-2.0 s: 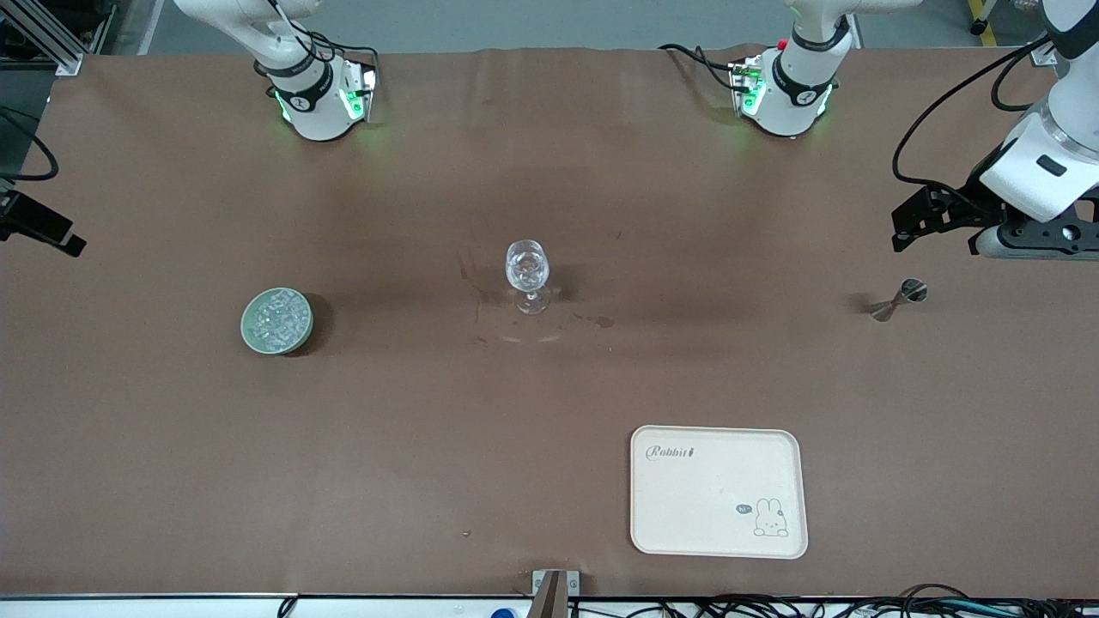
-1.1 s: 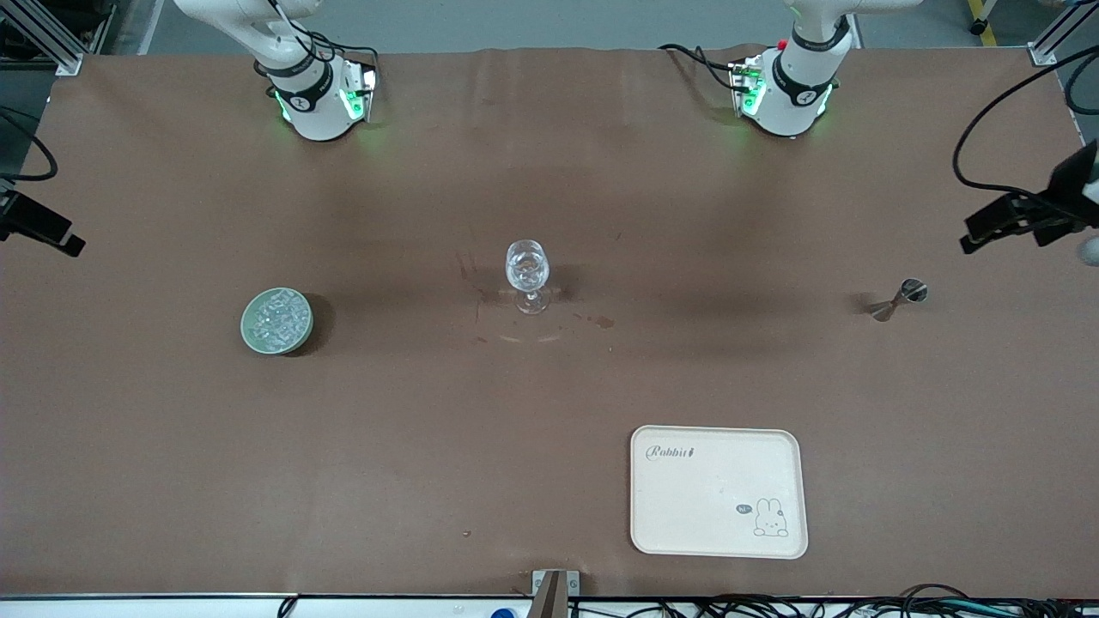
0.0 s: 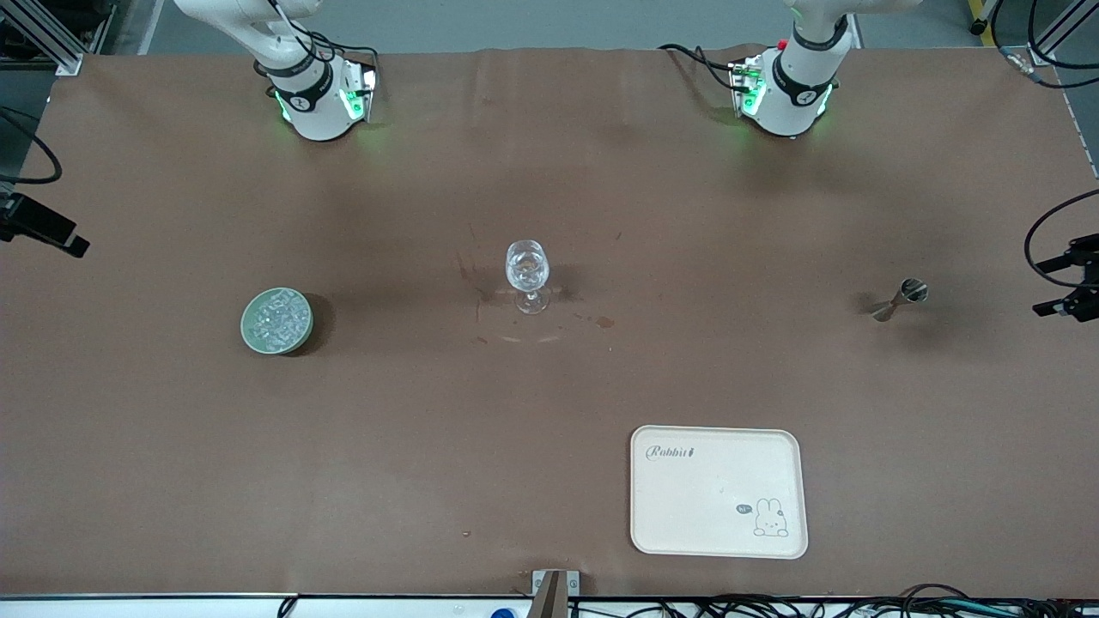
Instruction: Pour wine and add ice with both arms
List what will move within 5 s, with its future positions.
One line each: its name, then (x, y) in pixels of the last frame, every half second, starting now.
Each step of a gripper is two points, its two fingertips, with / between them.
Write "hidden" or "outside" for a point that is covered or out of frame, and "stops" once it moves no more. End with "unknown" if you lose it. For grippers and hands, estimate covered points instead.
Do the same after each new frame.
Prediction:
clear ice cube: (285, 318) (285, 318) (285, 318) (285, 318) (285, 318) (285, 318) (284, 318) (283, 318) (274, 319) (253, 323) (232, 327)
robot's left gripper: (1035, 311)/(1037, 272) (968, 325)/(961, 284) (933, 322)/(921, 281) (902, 321)/(886, 283) (893, 318)/(877, 283) (903, 319)/(886, 285) (905, 321)/(887, 289) (902, 319)/(886, 292) (897, 317)/(884, 293) (890, 310)/(885, 300) (911, 305)/(905, 294)
robot's right gripper: (16, 235)/(82, 250) (114, 285)/(171, 296) (206, 303)/(253, 312) (248, 307)/(284, 313) (260, 316)/(292, 320) (264, 319)/(294, 323) (270, 314)/(289, 317) (268, 316)/(278, 318) (268, 315)/(277, 316) (262, 313)/(272, 315) (238, 317)/(249, 318)

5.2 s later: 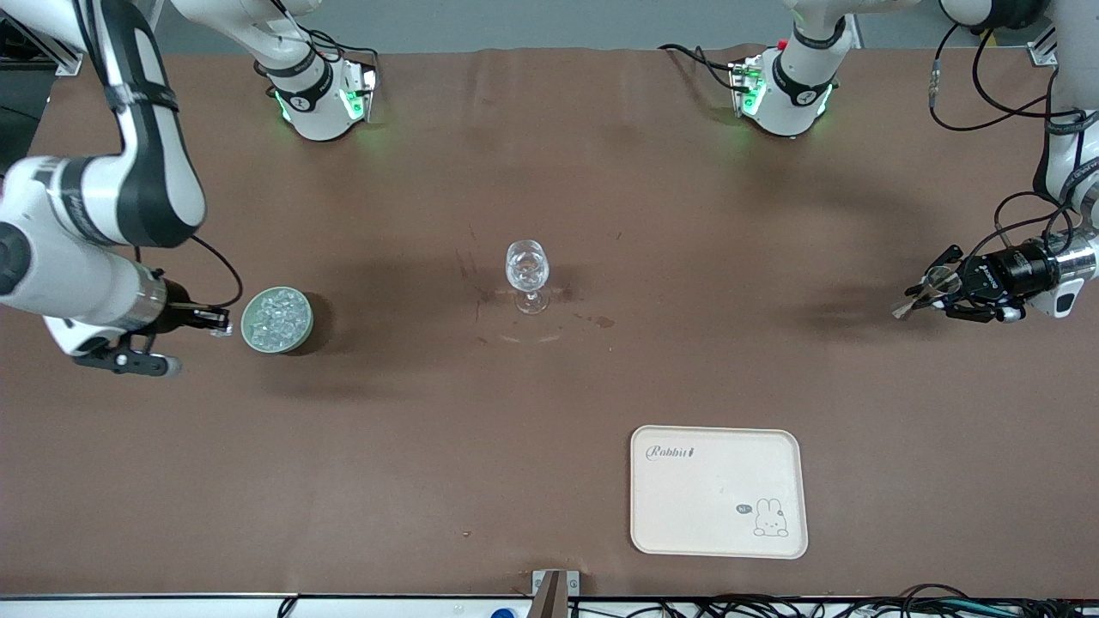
steel jigger: (924, 295) (838, 283) (752, 270) (665, 255) (606, 241) (576, 253) (556, 268) (548, 269) (544, 270) (543, 270) (567, 261)
clear ice cube: (222, 330) (159, 293) (97, 255) (67, 236) (73, 237) (74, 237) (74, 237) (74, 237) (74, 237) (74, 237) (95, 237)
robot's left gripper: (912, 306)/(906, 294) (859, 297)/(855, 285) (766, 282)/(765, 269) (653, 268)/(654, 256) (597, 250)/(600, 239) (573, 263)/(577, 253) (557, 282)/(561, 272) (551, 284)/(554, 274) (551, 284)/(555, 274) (551, 285)/(555, 275) (546, 258)/(550, 248)
robot's right gripper: (210, 322)/(222, 324) (148, 305)/(162, 307) (86, 254)/(101, 256) (55, 225)/(70, 228) (65, 226)/(81, 229) stops

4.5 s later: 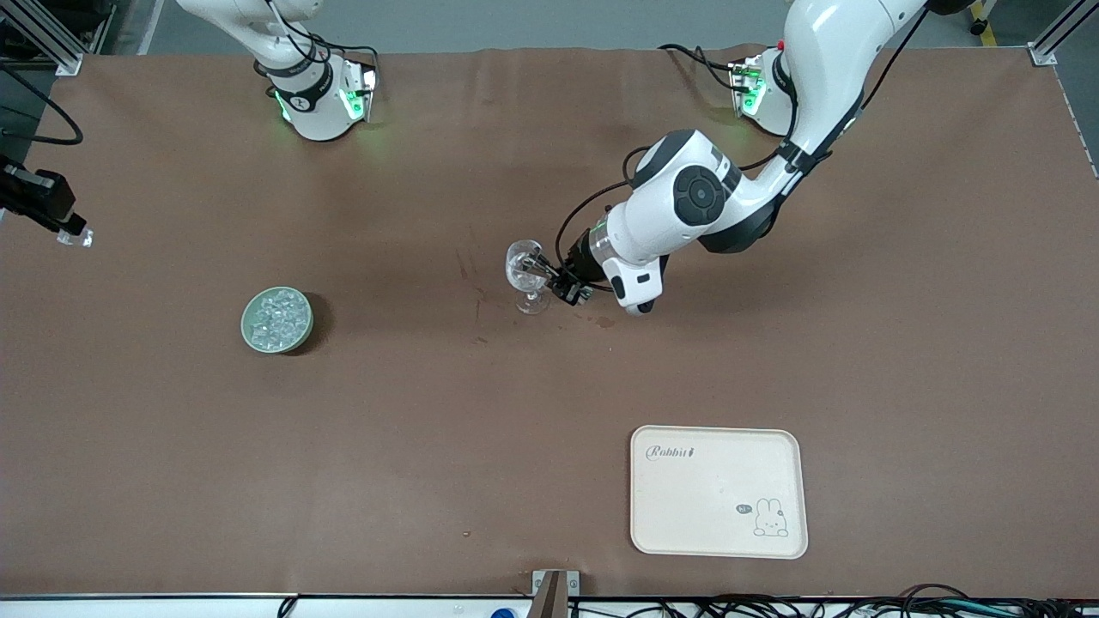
steel jigger: (543, 270) (567, 261) (597, 256) (697, 280) (820, 292) (883, 300) (894, 304) (899, 304) (900, 324) (848, 390) (801, 430)
clear ice cube: (74, 237) (95, 237) (126, 238) (276, 253) (433, 257) (512, 259) (527, 262) (530, 264) (531, 269) stops
robot's left gripper: (551, 285)/(555, 275) (546, 258)/(550, 248) (593, 271)/(597, 260) (685, 296)/(688, 284) (812, 304)/(811, 293) (876, 311)/(871, 301) (892, 317)/(887, 308) (893, 318)/(888, 309) (894, 336)/(888, 326) (840, 402)/(835, 392) (784, 450)/(778, 439)
robot's right gripper: (64, 226)/(80, 229) (65, 226)/(81, 229) (112, 227)/(128, 228) (268, 245)/(282, 248) (433, 250)/(446, 253) (501, 247)/(513, 250) (511, 249)/(523, 251) (513, 247)/(524, 250) (508, 248)/(530, 253) (494, 251)/(535, 261) (359, 254)/(418, 273)

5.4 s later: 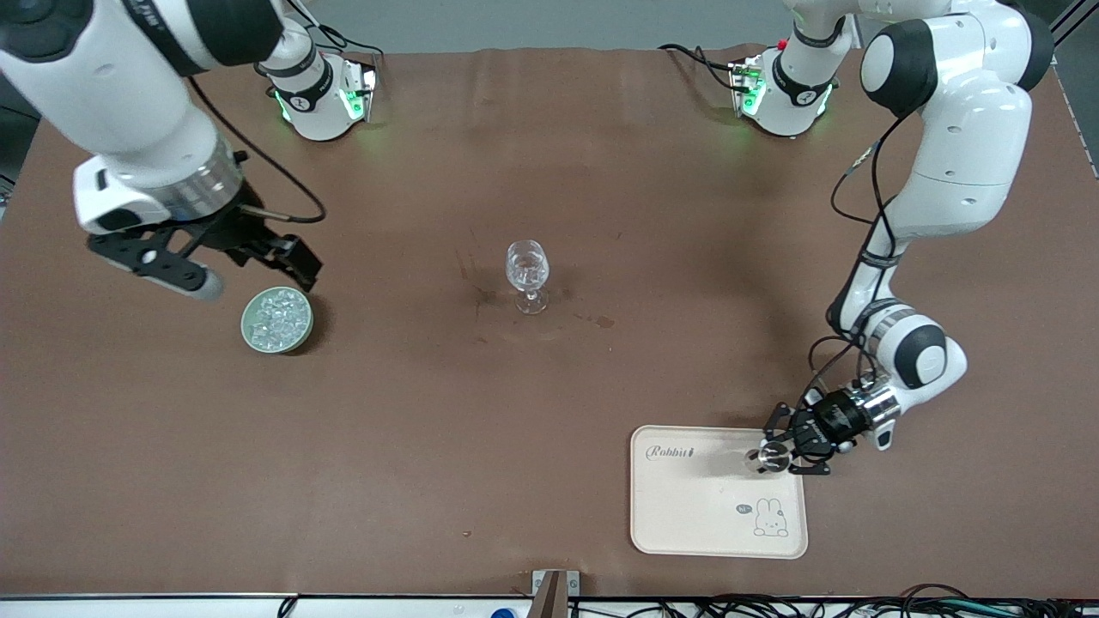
robot's left gripper: (758, 472)/(751, 461) (750, 473)/(743, 463) (780, 482)/(757, 450) (860, 425)/(839, 378) (895, 428)/(888, 380) (1021, 443)/(998, 393) (1017, 391)/(1034, 350) (988, 328)/(1045, 312) (976, 267)/(1051, 265) (919, 231)/(992, 234) (898, 232)/(970, 237)
robot's right gripper: (247, 262)/(308, 285) (119, 267)/(183, 293) (63, 262)/(129, 287) (8, 257)/(80, 279) outside/(55, 260) outside/(45, 253) outside/(57, 244) stops

